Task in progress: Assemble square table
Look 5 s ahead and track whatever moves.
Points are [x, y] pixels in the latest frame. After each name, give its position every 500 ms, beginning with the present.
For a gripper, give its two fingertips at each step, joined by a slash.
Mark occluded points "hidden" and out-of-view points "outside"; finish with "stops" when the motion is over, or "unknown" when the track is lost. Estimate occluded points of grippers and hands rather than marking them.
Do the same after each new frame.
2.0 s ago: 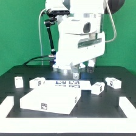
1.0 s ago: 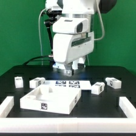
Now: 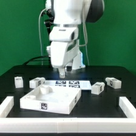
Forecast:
white square tabletop: [52, 98] [52, 98] [52, 98] [51, 98] [50, 98] [56, 99] [78, 104] [91, 107] [94, 108] [101, 109] [100, 110]
gripper: [64, 76]/[69, 71] [60, 92]/[67, 84] [61, 94]/[67, 89] [63, 92]/[65, 90] [64, 91]/[65, 91] [67, 92]/[68, 91] [82, 95]/[82, 95] [93, 99]/[93, 99] [95, 99]/[95, 99] [100, 100]/[100, 99] [100, 102]/[98, 98]

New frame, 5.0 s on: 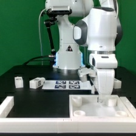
gripper: [100, 102]/[98, 98] [101, 103]/[97, 97] [100, 98]/[97, 92] [104, 88]/[105, 83] [117, 84]/[126, 81] [117, 83]/[130, 81] [118, 80]/[130, 78] [110, 80]/[122, 79] [109, 80]/[122, 79] [110, 85]/[123, 85] [114, 85]/[119, 85]

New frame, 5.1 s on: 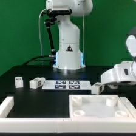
white table leg: [112, 83] [111, 83] [111, 83] [111, 83] [111, 83] [112, 83] [113, 82] [112, 77] [111, 70] [109, 63] [110, 63]
gripper: [114, 85]/[119, 85] [117, 85]/[117, 85] [112, 82]/[117, 82] [105, 77]/[119, 78] [107, 81]/[122, 85] [107, 82]/[121, 86] [111, 83]/[117, 85] [111, 83]/[117, 84] [103, 63]/[111, 65] [104, 62]/[112, 62] [93, 54]/[102, 54]

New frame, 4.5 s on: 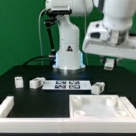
white table leg: [109, 63] [110, 63] [110, 62] [116, 67] [122, 73] [124, 74] [119, 84] [120, 91] [122, 96] [124, 100] [123, 100]
gripper: [104, 62]/[112, 62] [93, 54]/[102, 54] [99, 58]/[109, 58] [113, 55]/[123, 54] [116, 65]/[126, 64] [120, 64]/[130, 63] [115, 73]/[126, 73] [115, 81]/[127, 81] [119, 86]/[130, 86] [120, 90]/[130, 90] [114, 91]/[134, 91]

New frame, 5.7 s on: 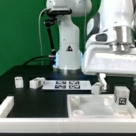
white table leg: [121, 101] [121, 101] [121, 101] [121, 101] [123, 101] [123, 101] [123, 101] [123, 101] [124, 101] [124, 101] [122, 102]
gripper: [110, 91]/[133, 91] [106, 90]/[130, 91] [106, 89]/[131, 89] [110, 91]/[135, 91] [119, 91]/[125, 91] [122, 91]/[122, 91] [117, 89]/[127, 90] [116, 91]/outside [114, 93]/outside [120, 93]/[130, 95] [115, 95]/[122, 98]

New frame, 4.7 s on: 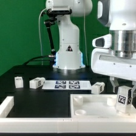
white table leg: [123, 101] [121, 103] [122, 103] [122, 103] [122, 103] [123, 103] [124, 104] stops
gripper: [120, 93]/[130, 95] [117, 95]/[120, 99] [117, 94]/[127, 100] [113, 93]/[133, 99] [110, 95]/[135, 97] [117, 95]/[127, 97] [118, 95]/[121, 98] [117, 93]/[127, 99] [113, 93]/[133, 98] [113, 93]/outside [117, 94]/[132, 95]

